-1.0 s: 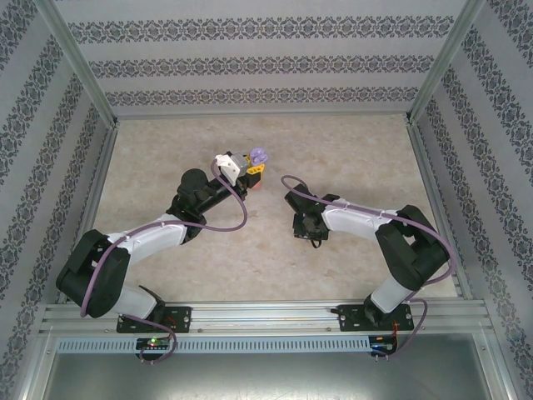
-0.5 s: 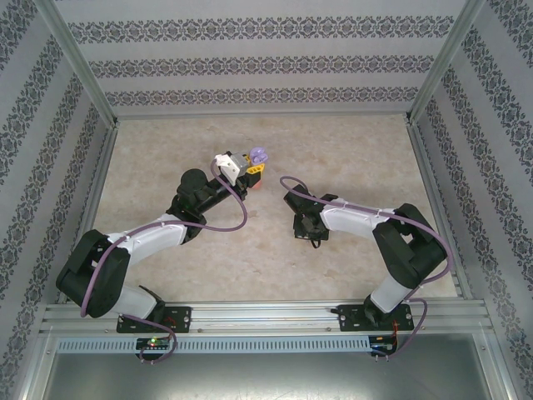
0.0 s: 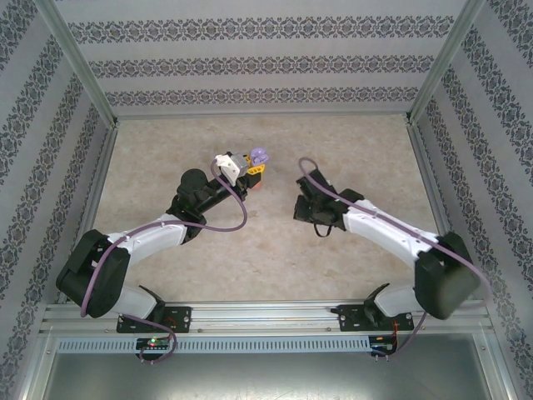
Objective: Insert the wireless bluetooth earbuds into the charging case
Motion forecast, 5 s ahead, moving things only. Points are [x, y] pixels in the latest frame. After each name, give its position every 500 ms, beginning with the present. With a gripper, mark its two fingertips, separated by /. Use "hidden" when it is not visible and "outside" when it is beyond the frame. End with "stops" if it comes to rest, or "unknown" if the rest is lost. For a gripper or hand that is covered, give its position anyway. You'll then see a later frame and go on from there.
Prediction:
purple charging case: [258, 157] [265, 154] [270, 151] [272, 150] [272, 150] [271, 150] [271, 150] [272, 150] [277, 157] [286, 161] [283, 179]
robot's left gripper: [260, 160]/[263, 164] [266, 160]/[269, 164] [273, 155]/[276, 160] [274, 154]/[277, 159] [274, 154]/[277, 158] [274, 154]/[277, 159] [273, 154]/[276, 159] [274, 155]/[277, 160] [279, 163]/[281, 168] [286, 167]/[288, 171] [292, 184]/[295, 185]
robot's right gripper: [303, 212]/[305, 212] [298, 140]/[300, 140] [285, 133]/[286, 133] [279, 140]/[280, 140] [278, 143]/[279, 144] [280, 145]/[281, 145] [275, 147]/[282, 148] [293, 117]/[300, 118] [274, 135]/[274, 135] [305, 161]/[305, 161] [337, 190]/[340, 192]

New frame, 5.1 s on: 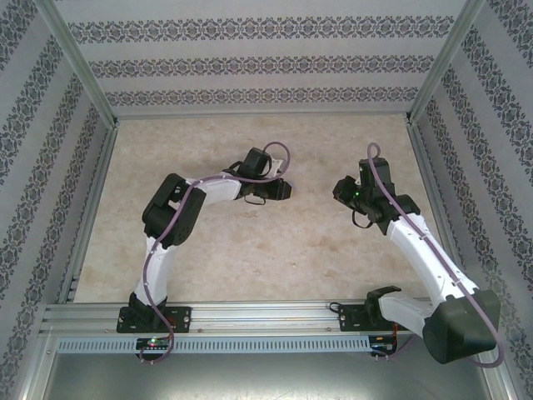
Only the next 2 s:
robot's left gripper: [287, 193]/[291, 193] [270, 188]/[294, 189] [232, 152]/[261, 161] [153, 183]/[184, 186] [162, 192]/[190, 195]
robot's right gripper: [337, 189]/[340, 191] [331, 180]/[353, 194] [361, 168]/[391, 181] [358, 187]/[388, 193] [350, 183]/[379, 186]

